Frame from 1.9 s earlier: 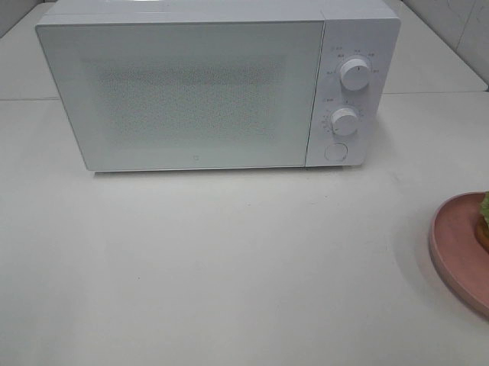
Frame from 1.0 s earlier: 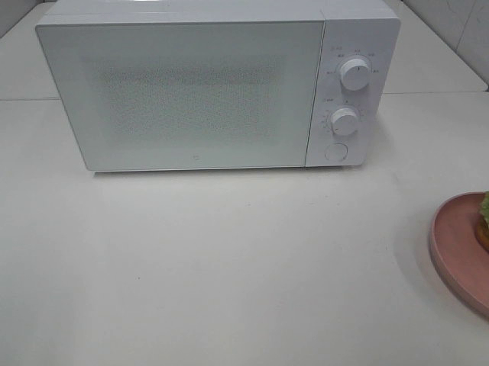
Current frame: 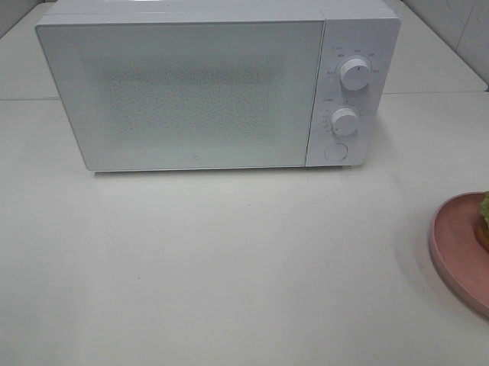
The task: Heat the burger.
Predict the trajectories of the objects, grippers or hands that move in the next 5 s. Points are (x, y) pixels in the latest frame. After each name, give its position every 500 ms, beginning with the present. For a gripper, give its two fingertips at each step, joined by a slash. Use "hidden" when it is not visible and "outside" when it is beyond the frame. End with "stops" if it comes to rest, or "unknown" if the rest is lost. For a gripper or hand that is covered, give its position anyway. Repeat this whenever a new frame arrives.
black robot gripper: outside outside outside (480, 42)/(486, 42) (436, 67)/(443, 67) (379, 109)/(387, 109) (334, 148)/(341, 148) (338, 161)/(344, 162) (351, 167)/(355, 172) (356, 173)/(358, 179) (359, 171)/(361, 177)

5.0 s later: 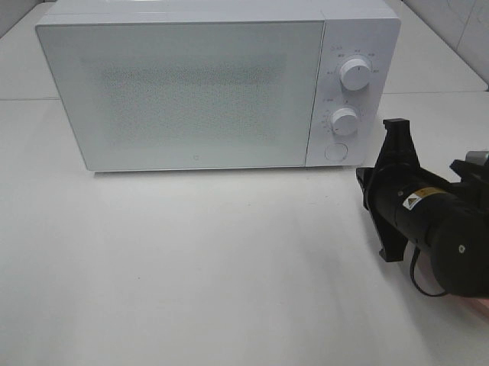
white microwave door: (191, 98) (191, 98) (191, 98) (191, 98) (191, 98) (183, 110) (173, 126) (162, 142) (133, 164) (120, 172) (120, 172)
black robot gripper: (359, 171)/(361, 177) (348, 166)/(350, 171) (337, 160)/(338, 166) (337, 150)/(338, 155) (335, 148)/(337, 153) (334, 148)/(335, 153) (332, 148)/(334, 153) (331, 149)/(333, 153) (331, 149)/(332, 153) (329, 149)/(330, 154) (324, 155)/(326, 160)

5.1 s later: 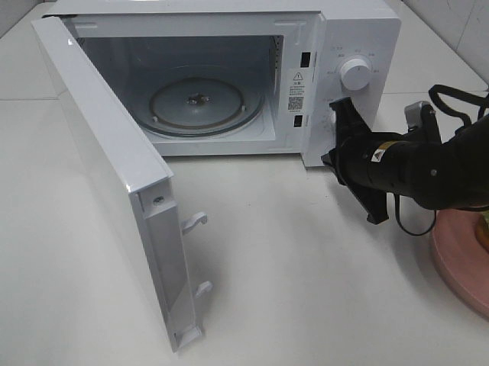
black robot gripper: (323, 156)/(325, 161) (352, 182)/(360, 183) (380, 207)/(394, 206) (403, 232)/(423, 230) (403, 254)/(430, 253) (411, 264)/(435, 258) (414, 275)/(439, 262) (405, 288)/(439, 263) (415, 284)/(449, 264) (440, 280)/(457, 266) (453, 279)/(466, 268)

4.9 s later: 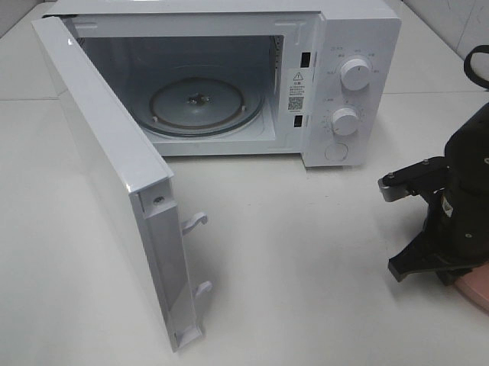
pink plate: (487, 252) hidden hidden (487, 204) (487, 205) (485, 213) (477, 224) (465, 232) (430, 225) (380, 209) (330, 192)
burger with lettuce: hidden hidden hidden hidden hidden hidden (478, 181) (465, 185) (419, 180) (356, 169) (294, 158)
black robot gripper: (448, 281)/(461, 270) (467, 270)/(477, 259) (480, 257)/(486, 247) (481, 256)/(487, 245) (476, 261)/(484, 248) (470, 268)/(478, 255) (463, 275)/(471, 261) (457, 276)/(462, 260) (434, 253)/(436, 236) (399, 217)/(398, 200) (364, 181)/(360, 163)

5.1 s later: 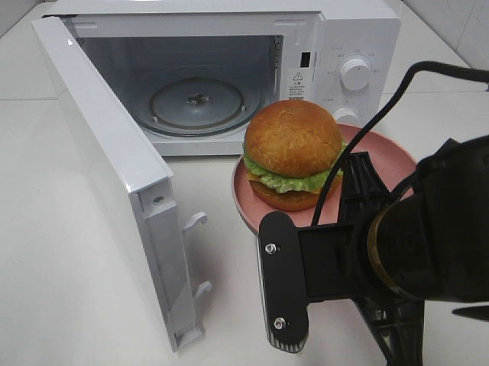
pink plate: (327, 188) (296, 173) (274, 169) (257, 168) (242, 160) (226, 152) (214, 140) (210, 123) (211, 115) (212, 107) (212, 96)
burger with lettuce: (293, 155) (259, 145) (238, 143) (225, 141) (211, 133) (197, 126) (190, 113) (194, 92) (194, 84) (194, 75) (196, 68)
black robot gripper: (361, 175)/(358, 156) (336, 154)/(331, 136) (320, 147)/(315, 129) (308, 143)/(303, 126) (288, 137)/(284, 121) (268, 131)/(265, 115) (256, 119)/(252, 104) (253, 99)/(250, 85) (244, 95)/(241, 82) (236, 91)/(233, 78) (233, 84)/(231, 72)

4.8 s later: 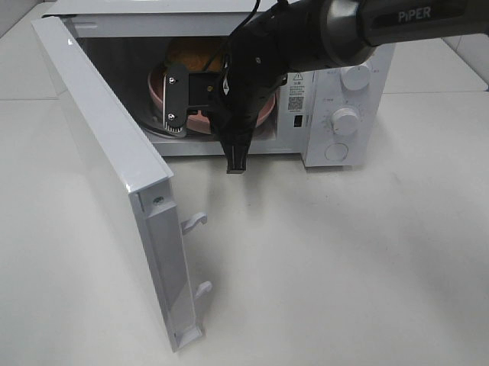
burger with lettuce: (196, 69) (197, 67) (194, 82) stops
black robot gripper: (234, 85)/(231, 73) (231, 82)/(229, 70) (235, 101)/(231, 82) (238, 119)/(233, 91) (250, 136)/(237, 109) (269, 153)/(241, 134) (331, 170)/(295, 142) (404, 217)/(380, 197) outside outside outside

